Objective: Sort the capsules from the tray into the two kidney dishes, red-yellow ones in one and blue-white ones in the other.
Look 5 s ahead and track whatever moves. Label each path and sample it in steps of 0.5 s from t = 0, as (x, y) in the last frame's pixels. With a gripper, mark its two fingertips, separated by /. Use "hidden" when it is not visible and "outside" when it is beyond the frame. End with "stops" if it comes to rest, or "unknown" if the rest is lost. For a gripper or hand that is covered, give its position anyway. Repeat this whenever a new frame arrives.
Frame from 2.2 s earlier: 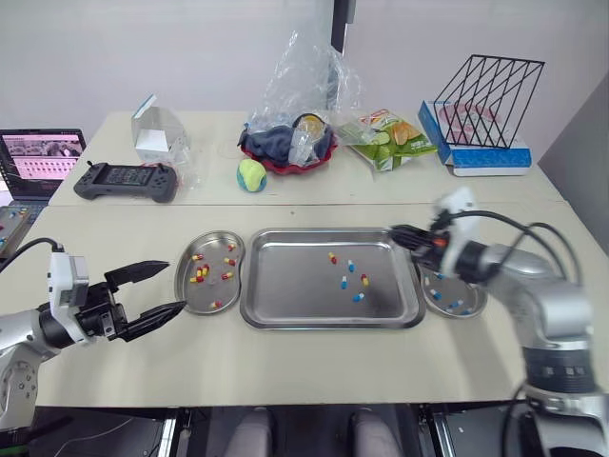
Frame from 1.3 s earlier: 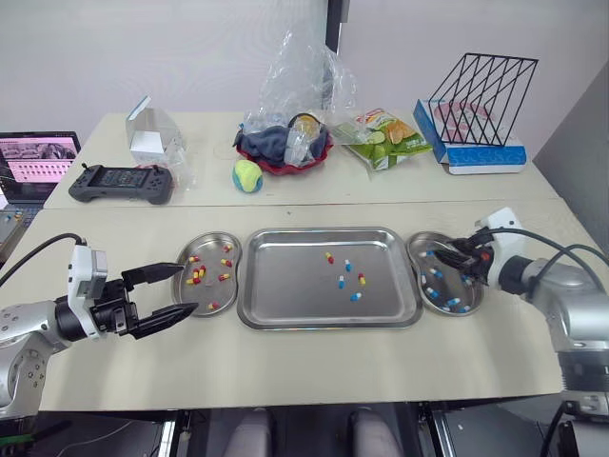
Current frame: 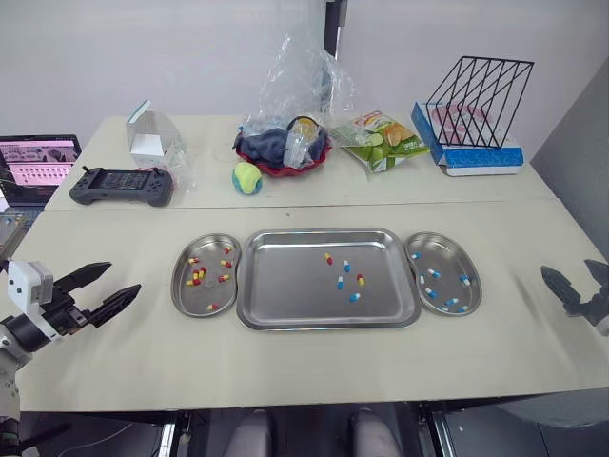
red-yellow capsule: (328, 258) (332, 258) (335, 259) (337, 259) (337, 259) (338, 259) (338, 259) (337, 259) (337, 259) (339, 262) (304, 208)
left gripper: (112, 264)/(142, 285) (149, 241)/(174, 267) (185, 219)/(205, 250) (227, 213)/(243, 244) (277, 230)/(288, 256) (327, 247)/(332, 268) (342, 250)/(346, 270) (340, 251)/(346, 272) (338, 254)/(342, 267) (336, 260)/(338, 265) (304, 208)/(304, 211)
right gripper: (584, 260)/(541, 266) (558, 266)/(522, 279) (531, 273)/(503, 293) (517, 281)/(493, 304) (523, 290)/(495, 311) (528, 299)/(498, 318) (532, 302)/(499, 319) (532, 302)/(499, 318) (530, 301)/(497, 318) (521, 299)/(488, 317) (517, 291)/(485, 310)

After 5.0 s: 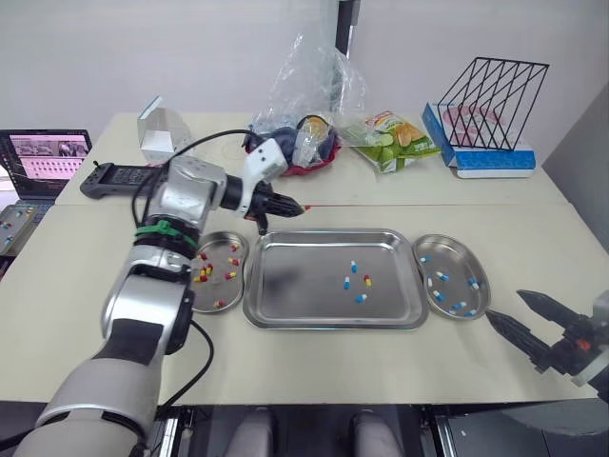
red-yellow capsule: (304, 208) (242, 240) (219, 260) (219, 256) (221, 246) stops
left gripper: (304, 208)/(304, 211) (241, 240)/(242, 244) (205, 243)/(216, 258) (154, 233)/(176, 256) (112, 255)/(140, 274) (102, 269)/(132, 288) (128, 261)/(152, 288) (167, 259)/(183, 296) (186, 262)/(201, 304) (182, 260)/(198, 301) (180, 261)/(197, 302)
right gripper: (517, 291)/(485, 310) (503, 285)/(475, 306) (499, 279)/(472, 301) (505, 272)/(480, 294) (508, 270)/(483, 289) (507, 269)/(482, 287) (504, 265)/(478, 285) (452, 259)/(433, 290) (389, 257)/(380, 295) (358, 263)/(353, 290) (343, 269)/(339, 292)

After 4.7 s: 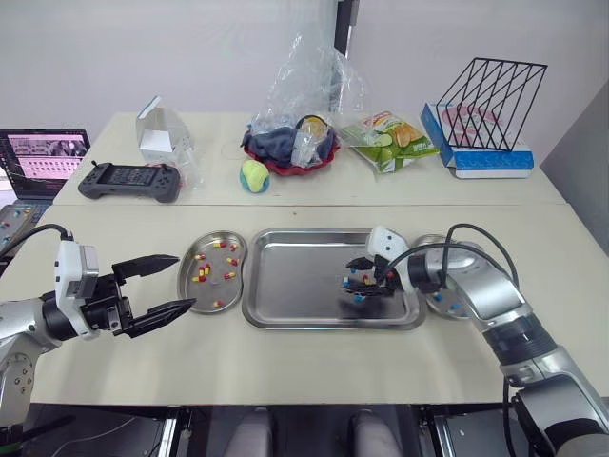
red-yellow capsule: (366, 280) (365, 280) (365, 281) hidden hidden (324, 268) (313, 263) (302, 257) (295, 253) stops
blue-white capsule: (359, 298) hidden hidden hidden (364, 315) (364, 315) (364, 315) (364, 310) (365, 304) (364, 302) (360, 294)
blue-white capsule: (345, 282) (344, 283) (344, 284) hidden hidden hidden (369, 282) (369, 282) (370, 283) (370, 283) hidden
right gripper: (345, 266)/(343, 288) (341, 271)/(337, 295) (343, 273)/(338, 295) (340, 275)/(337, 291) (338, 277)/(336, 286) (340, 272)/(340, 278) (353, 271)/(352, 285) (359, 280)/(358, 299) (361, 293)/(361, 311) (360, 296)/(362, 311) (356, 290)/(357, 297)

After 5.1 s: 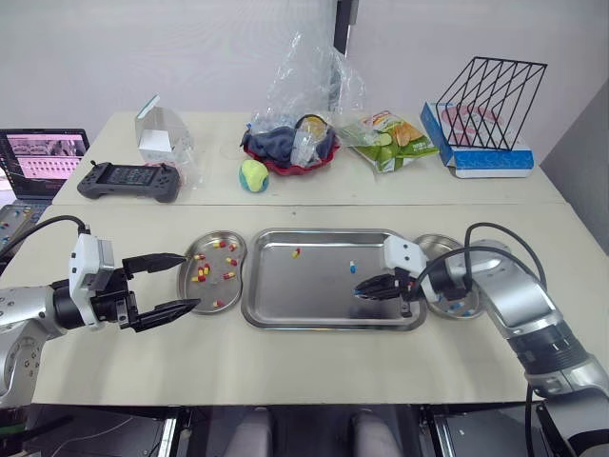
blue-white capsule: (360, 292) (411, 273) (437, 267) (427, 276) (427, 276) (427, 276) (426, 276) (427, 276) (430, 277) (433, 278) (435, 279)
left gripper: (187, 259)/(202, 300) (193, 254)/(206, 296) (196, 252)/(209, 293) (187, 253)/(201, 292) (147, 255)/(170, 285) (106, 257)/(138, 279) (73, 253)/(112, 268) (128, 223)/(156, 244) (229, 216)/(251, 240) (279, 231)/(301, 257) (294, 243)/(309, 258)
right gripper: (355, 288)/(356, 294) (410, 268)/(408, 275) (452, 249)/(442, 263) (479, 235)/(456, 263) (517, 241)/(487, 261) (555, 247)/(518, 260) (580, 255)/(539, 262) (553, 260)/(520, 276) (540, 273)/(509, 297) (529, 274)/(500, 302) (514, 269)/(487, 300)

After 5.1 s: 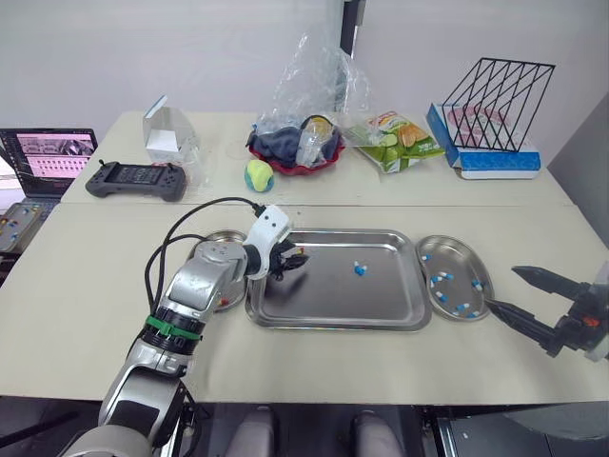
red-yellow capsule: (301, 252) (294, 239) (287, 226) (281, 212) (247, 249) (220, 278) stops
left gripper: (296, 245)/(309, 257) (291, 233)/(301, 242) (287, 221)/(292, 228) (283, 209)/(284, 213) (245, 240)/(250, 248) (194, 256)/(207, 269) (109, 225)/(143, 244) (96, 245)/(130, 263) (115, 244)/(143, 263) (155, 257)/(173, 290) (169, 268)/(184, 308)
right gripper: (511, 268)/(484, 300) (505, 267)/(479, 298) (500, 265)/(474, 295) (494, 263)/(469, 293) (484, 260)/(462, 291) (484, 257)/(462, 287) (514, 256)/(489, 278) (523, 260)/(496, 280) (522, 256)/(495, 277) (456, 247)/(437, 278) (389, 246)/(378, 281)

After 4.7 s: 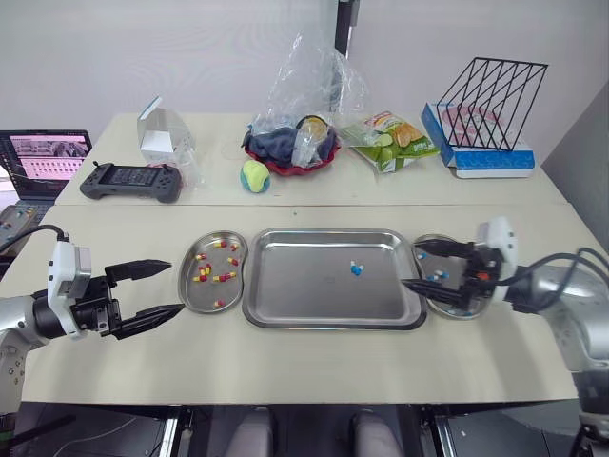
blue-white capsule: (353, 267) (353, 267) (351, 266) (349, 265) (346, 264) (346, 265) hidden hidden (341, 270) stops
right gripper: (414, 245)/(401, 281) (373, 248)/(364, 281) (364, 250)/(356, 279) (355, 253)/(348, 277) (346, 255)/(340, 275) (344, 258)/(340, 274) (339, 261)/(335, 275) (336, 260)/(331, 273) (341, 247)/(333, 259) (335, 252)/(327, 264) (331, 261)/(327, 272)

